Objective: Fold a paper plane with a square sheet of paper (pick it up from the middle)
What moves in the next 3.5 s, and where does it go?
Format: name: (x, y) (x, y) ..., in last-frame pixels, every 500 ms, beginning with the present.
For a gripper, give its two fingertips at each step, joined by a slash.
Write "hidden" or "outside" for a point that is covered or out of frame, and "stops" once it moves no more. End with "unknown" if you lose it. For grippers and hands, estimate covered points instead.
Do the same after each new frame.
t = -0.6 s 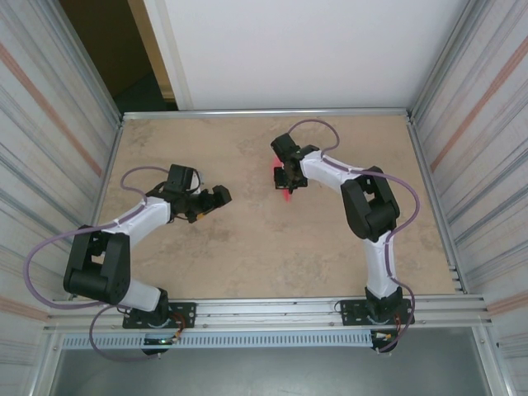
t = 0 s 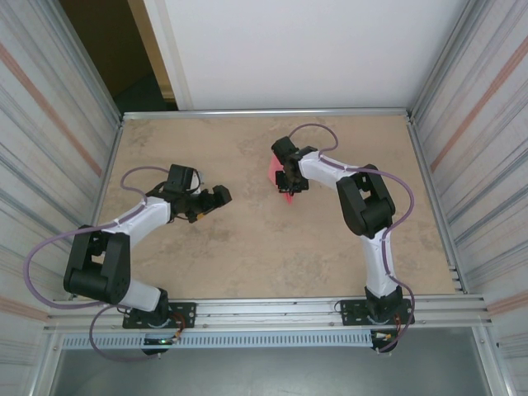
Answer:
pink paper plane: (285, 175) (284, 169) (282, 162) stops
robot's left gripper: (208, 211)/(229, 200) (209, 212)/(230, 201) (209, 212)/(230, 201) (208, 206)/(229, 194) (175, 183)/(199, 171) (145, 194)/(174, 186) (152, 188)/(180, 186) (162, 187)/(188, 188)
robot's right gripper: (285, 189)/(291, 189) (283, 184)/(291, 184) (282, 176)/(290, 176) (281, 173)/(292, 173) (317, 150)/(346, 155) (386, 184)/(413, 200) (370, 184)/(397, 194) (354, 181)/(381, 185)

